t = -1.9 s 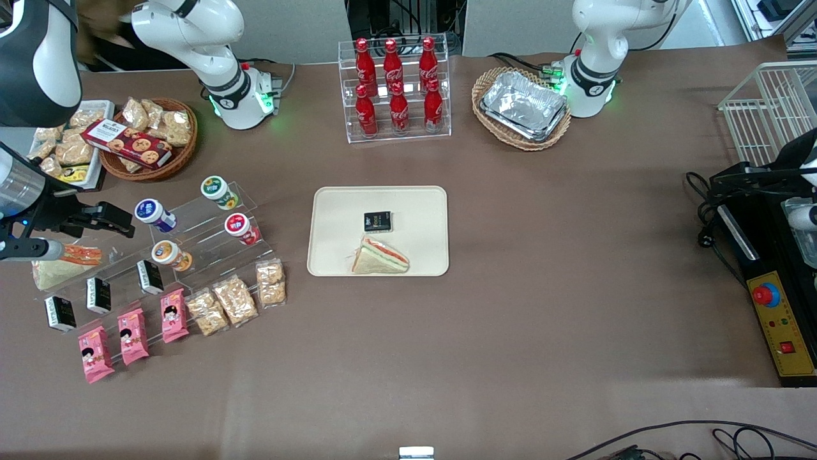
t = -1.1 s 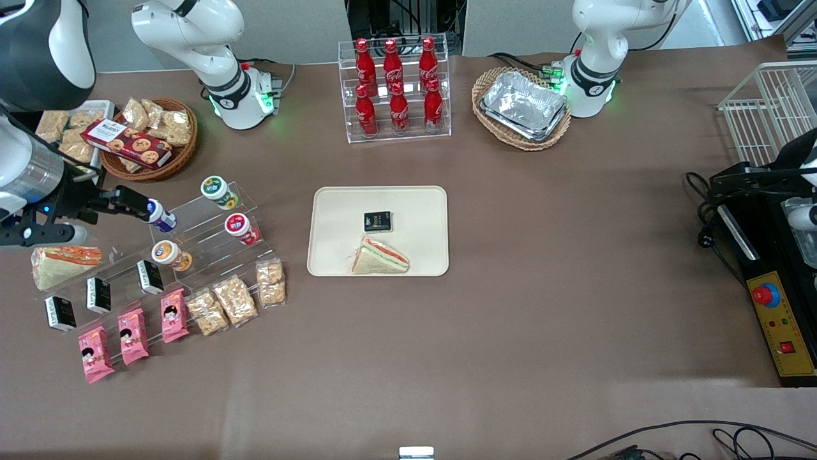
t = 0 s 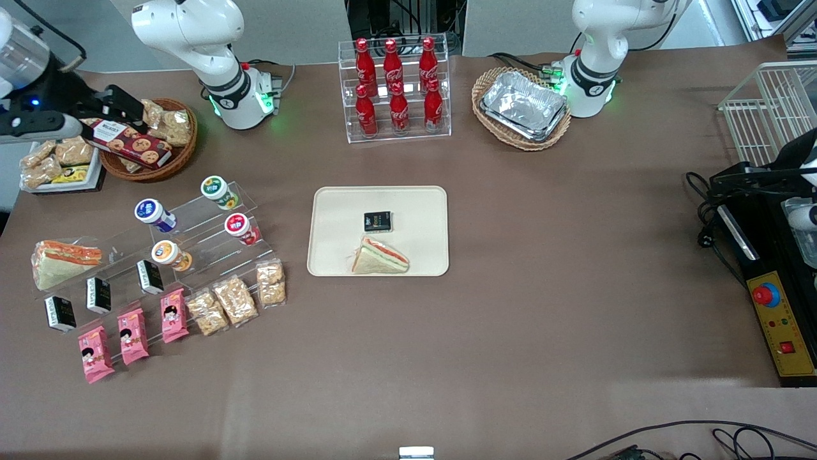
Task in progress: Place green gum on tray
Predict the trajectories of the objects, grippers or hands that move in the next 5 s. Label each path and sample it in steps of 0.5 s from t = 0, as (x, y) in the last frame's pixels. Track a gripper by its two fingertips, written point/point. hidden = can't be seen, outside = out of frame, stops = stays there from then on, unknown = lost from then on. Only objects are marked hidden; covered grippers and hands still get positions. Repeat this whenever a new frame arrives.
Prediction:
green-lidded gum bottle: (220, 193) (220, 193) (220, 193) (220, 193) (220, 193) (220, 193) (219, 193) (214, 189) (201, 176) (195, 158) (219, 153)
gripper: (98, 136)/(146, 131) (152, 149)/(196, 142) (175, 165)/(214, 160) (187, 179)/(224, 174) (194, 186)/(230, 181) (198, 191)/(233, 187) (206, 193)/(231, 190) (207, 192)/(229, 189) (191, 177)/(214, 173) (165, 150)/(192, 146) (190, 146)/(215, 144)

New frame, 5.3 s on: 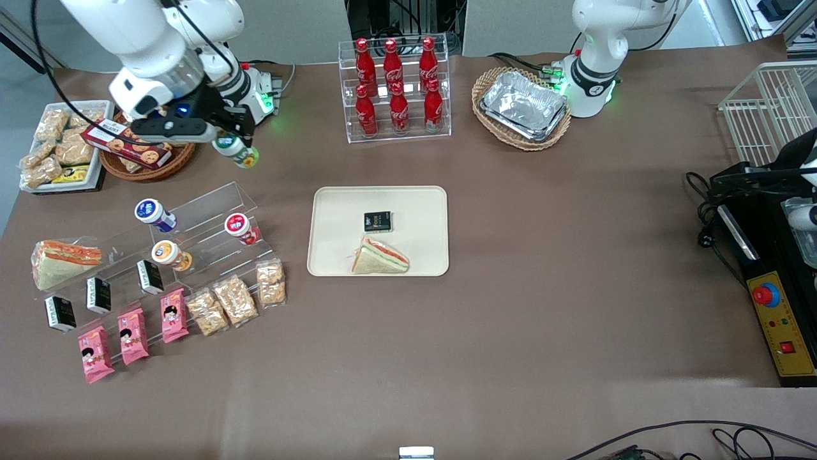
green-lidded gum bottle: (236, 149) (282, 172) (313, 184) (325, 187) (333, 188) stops
gripper: (224, 144)/(250, 144) (276, 170)/(299, 172) (304, 179)/(323, 182) (318, 185)/(336, 189) (326, 184)/(343, 188) (328, 187)/(344, 191) (321, 185)/(348, 192) (320, 192)/(347, 200) (319, 171)/(353, 180) (295, 123)/(338, 130) (180, 160)/(228, 156)

